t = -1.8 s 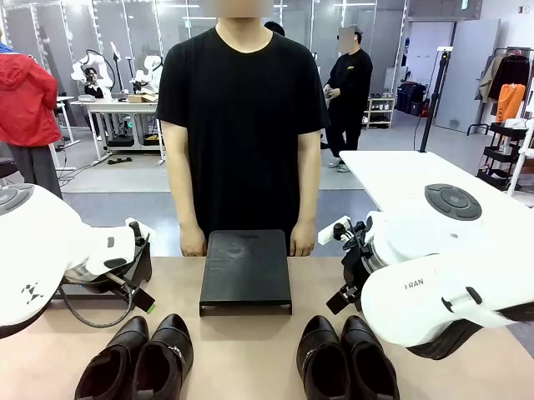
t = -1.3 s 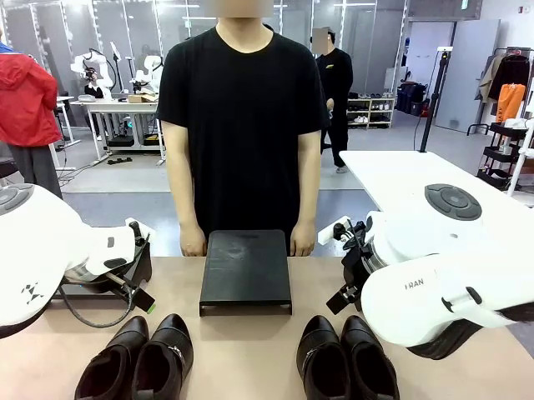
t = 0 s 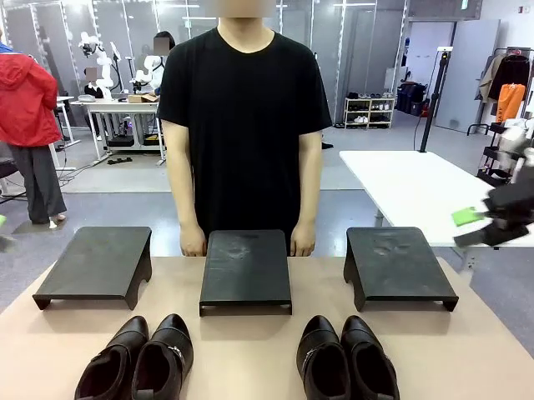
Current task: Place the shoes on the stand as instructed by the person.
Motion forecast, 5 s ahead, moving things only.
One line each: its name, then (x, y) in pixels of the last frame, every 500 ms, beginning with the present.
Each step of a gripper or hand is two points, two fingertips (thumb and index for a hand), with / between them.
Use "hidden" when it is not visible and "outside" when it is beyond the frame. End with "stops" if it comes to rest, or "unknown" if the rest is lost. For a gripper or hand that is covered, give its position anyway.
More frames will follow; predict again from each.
hand on the left: (204, 254)/(199, 258) (206, 254)/(201, 258) (209, 253)/(203, 258) (213, 252)/(207, 258) (219, 252)/(213, 259) (217, 254)/(210, 261) (198, 257)/(191, 265) (193, 260)/(186, 267) (201, 259)/(194, 266) (214, 253)/(207, 260) (228, 246)/(221, 254)
hand on the right: (293, 253)/(299, 258) (294, 253)/(299, 258) (297, 253)/(302, 257) (301, 251)/(305, 256) (305, 228)/(306, 236) (337, 167)/(340, 176) (353, 185)/(368, 196) (347, 188)/(367, 201) (348, 185)/(367, 198) (351, 187)/(368, 201) (354, 189)/(369, 204)
robot's left gripper: (11, 229)/(21, 247) outside outside outside stops
robot's right gripper: (447, 242)/(444, 221) outside outside outside outside outside outside outside outside outside (471, 261)/(433, 232)

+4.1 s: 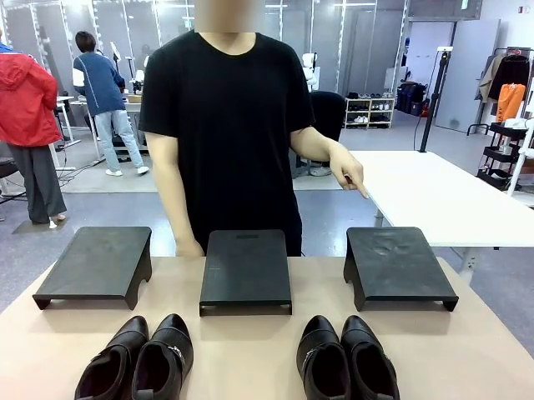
black leather shoe: (324, 361) (324, 361) (324, 361) (324, 361) (324, 361) (324, 361) (324, 361) (324, 361) (324, 361) (324, 361) (329, 350)
black leather shoe: (370, 361) (370, 361) (370, 361) (370, 361) (370, 361) (370, 361) (370, 361) (369, 361) (369, 361) (368, 361) (374, 350)
hand on the left: (203, 258)/(196, 266) (217, 252)/(210, 259) (230, 245)/(224, 252) (223, 247)/(216, 254) (215, 249)/(209, 255) (210, 251)/(204, 256) stops
robot's right gripper: outside outside/(519, 217) (459, 266)/(418, 240) (419, 320)/(366, 303) (396, 343)/(343, 330) (381, 365)/(329, 354) (379, 374)/(329, 366) (362, 386)/(333, 381) (358, 392)/(337, 390) (351, 390)/(345, 389) (352, 380)/(347, 380)

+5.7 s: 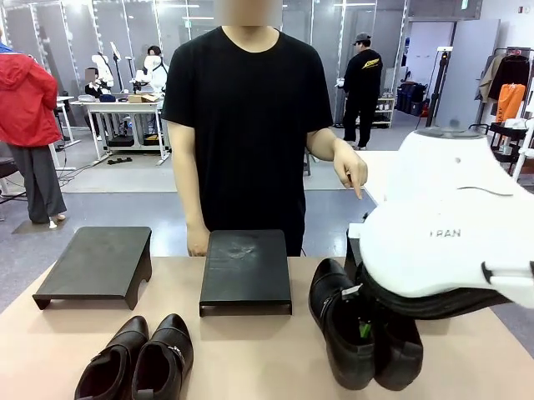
black leather shoe: (342, 324) (374, 305) (388, 275) (389, 249) (386, 239) (385, 241) (384, 243) (382, 246) (381, 249) stops
black leather shoe: (390, 326) (419, 306) (431, 277) (429, 251) (424, 241) (421, 243) (418, 244) (415, 246) (413, 250) stops
hand on the right: (349, 185)/(360, 198) (346, 182)/(359, 196) (347, 180)/(359, 194) (347, 176)/(360, 189) (343, 174)/(356, 185) (329, 201)/(339, 210) (314, 229)/(321, 235) (306, 246)/(311, 251) (309, 247)/(314, 252) stops
robot's right gripper: (370, 334)/(365, 333) (405, 310)/(400, 310) (416, 292)/(411, 292) (412, 254)/(408, 254) (409, 247)/(405, 246) (406, 248)/(402, 248) (404, 248)/(400, 248) (402, 256)/(399, 256) (402, 259)/(396, 259) (415, 256)/(387, 254) (422, 248)/(388, 246)

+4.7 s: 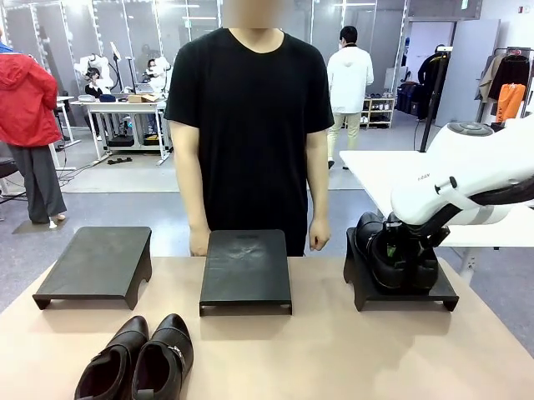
hand on the left: (211, 253)/(205, 258) (214, 253)/(208, 258) (214, 252)/(208, 258) (215, 251)/(209, 257) (216, 249)/(210, 255) (219, 245)/(213, 252) (223, 242)/(216, 248) (227, 238)/(220, 245) (219, 240)/(212, 248) (194, 194)/(203, 200) (204, 190)/(214, 203)
hand on the right: (312, 246)/(317, 250) (312, 248)/(317, 252) (313, 246)/(318, 250) (313, 246)/(318, 249) (313, 247)/(318, 251) (314, 248)/(319, 252) (316, 249)/(321, 253) (317, 250)/(322, 254) (311, 252)/(316, 256) (295, 252)/(301, 257) (293, 247)/(299, 251)
robot's right gripper: (417, 254)/(389, 252) (423, 247)/(387, 245) (423, 248)/(387, 245) (423, 248)/(387, 245) (424, 246)/(388, 244) (462, 214)/(420, 211) (511, 243)/(475, 224) outside outside outside outside

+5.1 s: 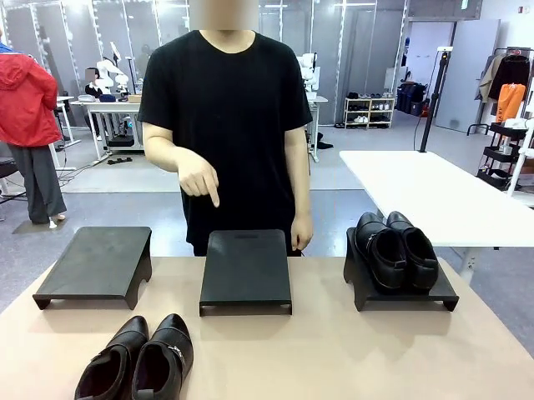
hand on the left: (208, 191)/(217, 206) (206, 203)/(215, 220) (210, 195)/(219, 211) (213, 190)/(223, 207) (217, 188)/(225, 205) (221, 187)/(228, 204) stops
hand on the right: (294, 246)/(300, 250) (295, 248)/(300, 252) (295, 251)/(300, 255) (299, 253)/(305, 256) (306, 254)/(312, 257) stops
robot's left gripper: outside outside outside outside outside outside (11, 288)/outside (73, 320)/(31, 326) (124, 331)/(75, 335) (154, 340)/(103, 346) (167, 350)/(118, 359)

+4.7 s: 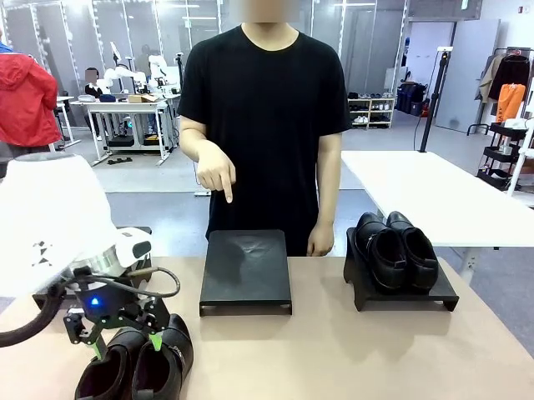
black leather shoe: (112, 362) (112, 362) (112, 362) (112, 362) (112, 362) (112, 363) (112, 364) (102, 359) (77, 343) (63, 330) (69, 326)
black leather shoe: (163, 360) (163, 360) (163, 360) (163, 360) (163, 360) (161, 361) (159, 362) (150, 357) (129, 341) (116, 327) (122, 324)
robot's left gripper: (159, 346)/(109, 353) (169, 351)/(121, 360) (167, 357)/(119, 366) (163, 360)/(115, 368) (156, 365)/(122, 370) (147, 368)/(130, 371) (139, 371)/(132, 372) (134, 365)/(128, 366) (104, 331)/(97, 332) (97, 314)/(91, 315) (97, 318)/(90, 319)

